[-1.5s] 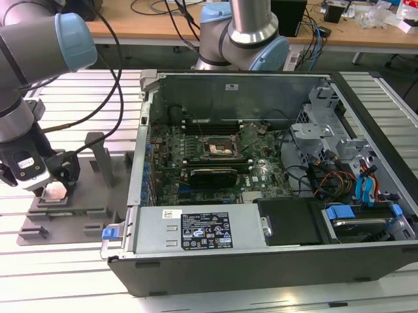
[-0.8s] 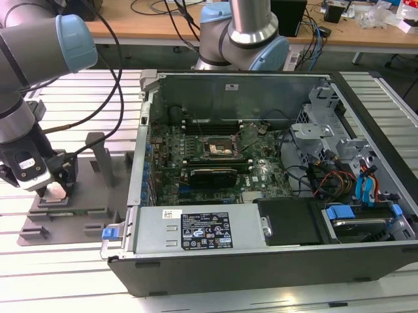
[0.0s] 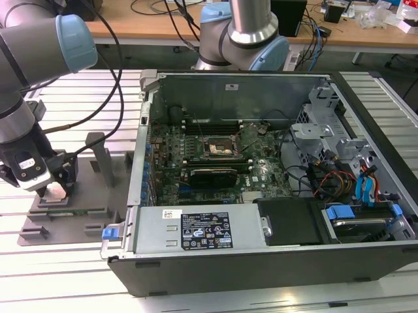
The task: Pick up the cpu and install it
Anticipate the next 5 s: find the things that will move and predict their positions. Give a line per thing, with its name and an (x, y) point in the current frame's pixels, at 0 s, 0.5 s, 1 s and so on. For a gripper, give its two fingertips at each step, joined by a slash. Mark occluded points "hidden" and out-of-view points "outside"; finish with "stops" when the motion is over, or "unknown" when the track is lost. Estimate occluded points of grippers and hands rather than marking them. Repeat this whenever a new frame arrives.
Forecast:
square silver CPU: (54, 192) (53, 191) (53, 190) (52, 188) (51, 187) (51, 186) (50, 186) (50, 185) (49, 184) (48, 183) (47, 181)
gripper: (78, 196)/(57, 199) (77, 195)/(56, 198) (77, 195)/(55, 197) (76, 193)/(54, 196) (75, 192)/(53, 195) (75, 192)/(53, 194) (75, 191)/(52, 193) (74, 190)/(52, 193) stops

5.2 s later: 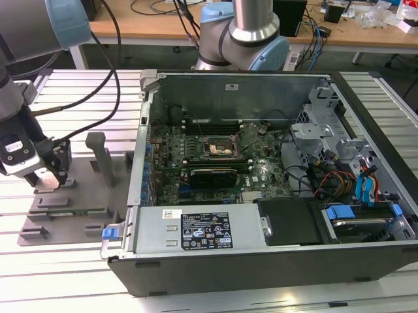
square silver CPU: (46, 180) (46, 179) (45, 178) (44, 176) (42, 175) (41, 173) (40, 171) (38, 169) (37, 167) (35, 165) (33, 162)
gripper: (72, 188)/(50, 190) (72, 187)/(49, 189) (71, 186)/(48, 188) (70, 184)/(47, 187) (69, 183)/(46, 185) (68, 182)/(45, 184) (68, 180)/(44, 183) (67, 179)/(43, 181) (65, 177)/(41, 179) (64, 174)/(39, 177) (63, 173)/(38, 175)

